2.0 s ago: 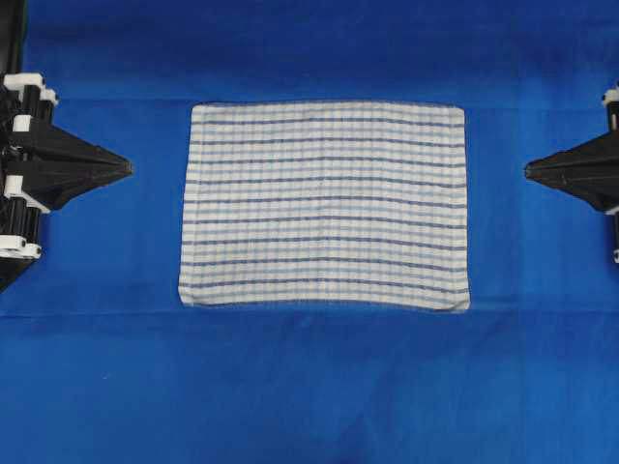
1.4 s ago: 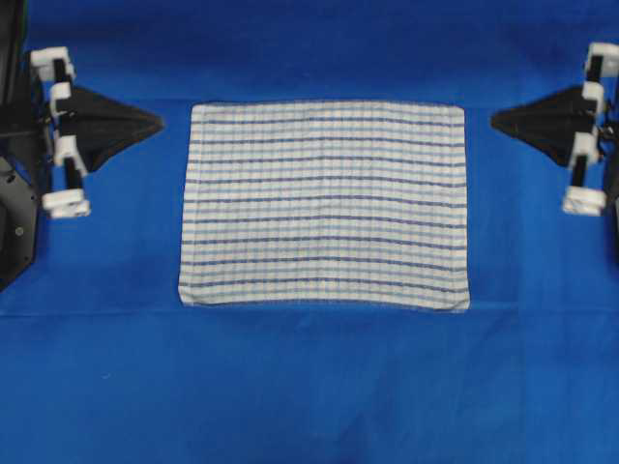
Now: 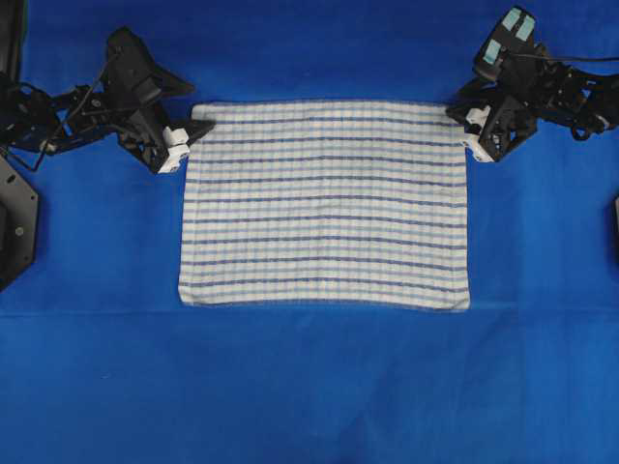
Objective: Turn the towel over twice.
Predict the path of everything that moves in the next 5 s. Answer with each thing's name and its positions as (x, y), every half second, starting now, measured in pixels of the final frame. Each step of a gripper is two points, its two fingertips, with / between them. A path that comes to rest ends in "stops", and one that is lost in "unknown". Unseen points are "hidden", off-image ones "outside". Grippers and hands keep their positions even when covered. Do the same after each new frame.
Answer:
blue-striped white towel: (325, 204) (325, 202) (332, 149) (331, 37) (333, 14) (340, 36) (332, 138) (324, 180) (322, 195) stops
robot's left gripper: (193, 87)/(214, 125) (200, 108)/(203, 113) (198, 55)/(201, 60) outside outside outside (193, 159)/(194, 166) (184, 254)/(184, 260) (187, 271)/(186, 277) (196, 248)/(189, 301) (176, 188)/(169, 247)
robot's right gripper: (445, 122)/(466, 89) (451, 112)/(460, 98) (465, 50)/(476, 36) outside outside (509, 1)/outside (478, 179)/(483, 162) (461, 278)/(464, 261) (457, 289)/(460, 271) (452, 306)/(458, 251) (475, 225)/(477, 161)

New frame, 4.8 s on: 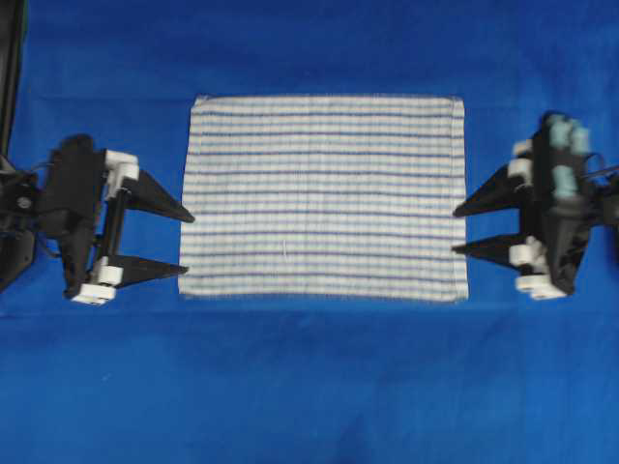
blue-striped white towel: (323, 197) (323, 197) (323, 197) (323, 197) (323, 197) (323, 197) (323, 197) (323, 196) (329, 135) (330, 68) (329, 22)
robot's left gripper: (193, 220)/(185, 277) (135, 164)/(130, 227) (122, 162)/(117, 224) (140, 129)/(145, 187) (173, 86)/(191, 134) (196, 76)/(217, 118) (202, 86)/(216, 110) (206, 100)/(208, 105) (201, 49)/(204, 54) outside outside
robot's right gripper: (458, 268)/(458, 208) (506, 186)/(512, 120) (507, 196)/(510, 132) (486, 154)/(500, 97) (451, 113)/(477, 69) (445, 118)/(471, 79) (446, 116)/(461, 94) (449, 110)/(458, 97) (468, 37)/(480, 24) outside outside

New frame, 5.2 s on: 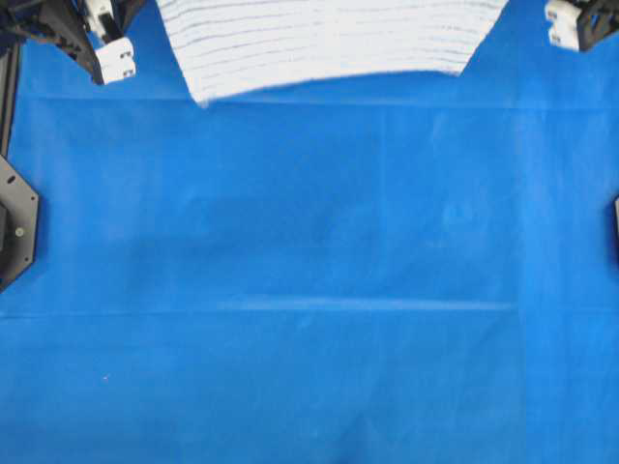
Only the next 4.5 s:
blue-striped white towel: (329, 31) (332, 110) (321, 179) (319, 204) (319, 215) stops
robot's left gripper: outside (192, 114)/(193, 121) (194, 254)/(194, 261) (190, 294)/(189, 301) (195, 282)/(187, 315) (204, 240)/(193, 297) (182, 145)/(179, 211) (172, 124)/(171, 192) (136, 118)/(135, 187) (84, 127)/(85, 192)
robot's right gripper: outside (484, 141)/(494, 124) (460, 269)/(468, 252) (454, 301)/(462, 284) (451, 308)/(465, 274) (432, 281)/(451, 219) (485, 179)/(510, 106) (500, 169)/(523, 95) (531, 152)/(556, 78) (566, 144)/(590, 81)

